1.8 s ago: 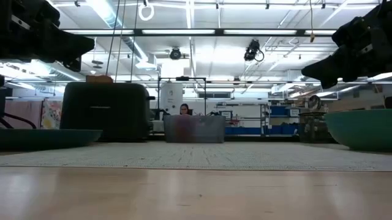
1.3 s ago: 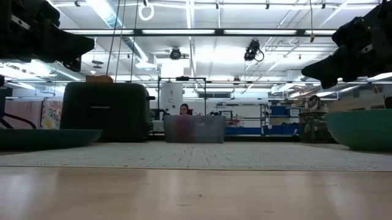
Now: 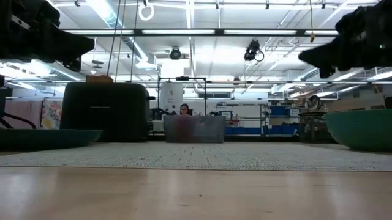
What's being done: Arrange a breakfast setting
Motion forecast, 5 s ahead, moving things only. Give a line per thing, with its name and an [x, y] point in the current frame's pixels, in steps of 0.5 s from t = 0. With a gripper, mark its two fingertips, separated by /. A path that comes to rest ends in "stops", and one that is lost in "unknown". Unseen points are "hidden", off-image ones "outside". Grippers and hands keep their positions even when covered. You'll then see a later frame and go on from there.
teal bowl: [376, 130] [376, 130] [376, 130] [376, 130] [376, 130] [376, 130] [376, 130] [317, 98] [276, 107] [236, 116] [195, 125]
robot's left gripper: [97, 46]/[94, 44] [97, 46]/[94, 44] [97, 46]/[94, 44] [97, 46]/[94, 44] [97, 46]/[94, 44] [97, 46]/[94, 44] [97, 46]/[94, 44] [98, 20]/[97, 16] outside outside outside
robot's right gripper: [297, 53]/[296, 55] [295, 24]/[294, 27] [293, 53]/[293, 53] [313, 83]/[319, 86] [334, 101]/[344, 102] [351, 119]/[356, 117] [361, 134]/[363, 133] [319, 96]/[319, 96] [246, 111]/[246, 111] [230, 128]/[229, 128] [238, 125]/[227, 121]

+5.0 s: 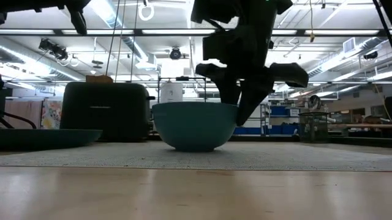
robot's right gripper: [238, 125]/[227, 121] [236, 41]/[231, 40] [242, 16]/[246, 24] [273, 14]/[261, 25] [287, 25]/[271, 34] [284, 35]/[268, 45] [269, 36]/[261, 48] [262, 41]/[255, 51] [265, 41]/[254, 51] [258, 16]/[243, 28] outside/[229, 9]

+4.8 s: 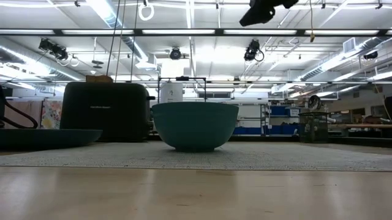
purple and yellow cereal box: hidden hidden hidden [26, 77] [47, 82] [71, 78] [93, 42] [102, 38] hidden hidden hidden
robot's right gripper: [253, 8]/[240, 24] outside outside outside/[130, 19] outside/[142, 35] outside/[103, 57] outside/[87, 1] outside outside outside outside

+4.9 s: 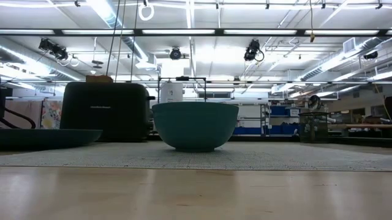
purple and yellow cereal box: hidden hidden hidden hidden hidden hidden hidden hidden hidden [343, 4] [305, 14]

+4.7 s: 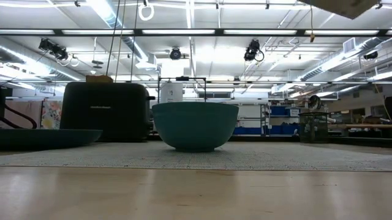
purple and yellow cereal box: [343, 4] [279, 21] [267, 31] [254, 37] [242, 36] [237, 34] [236, 29] [243, 35] [252, 32] [254, 35] [255, 38]
robot's right gripper: outside outside/[315, 12] [321, 24]/[307, 31] [315, 22]/[299, 24] [311, 18]/[293, 17] [312, 9]/[292, 5] [308, 2]/outside [310, 5]/outside [316, 3]/[297, 3] [314, 3]/[296, 7] [304, 6]/[290, 14]

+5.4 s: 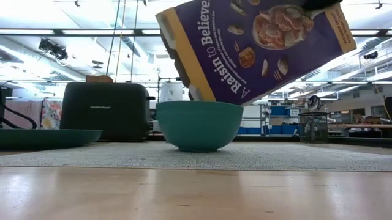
purple and yellow cereal box: [256, 40] [256, 40] [257, 37] [260, 33] [266, 36] [265, 33] [262, 32] [258, 33] [265, 31] [274, 29] [283, 27]
robot's right gripper: [303, 8]/[291, 18] [302, 8]/[290, 19] [303, 3]/[291, 15] [307, 1]/[295, 13] outside/[299, 11] outside/[299, 9] outside/[299, 6] [311, 2]/[294, 8] outside/[293, 5] outside/[300, 5] [319, 0]/[312, 18]

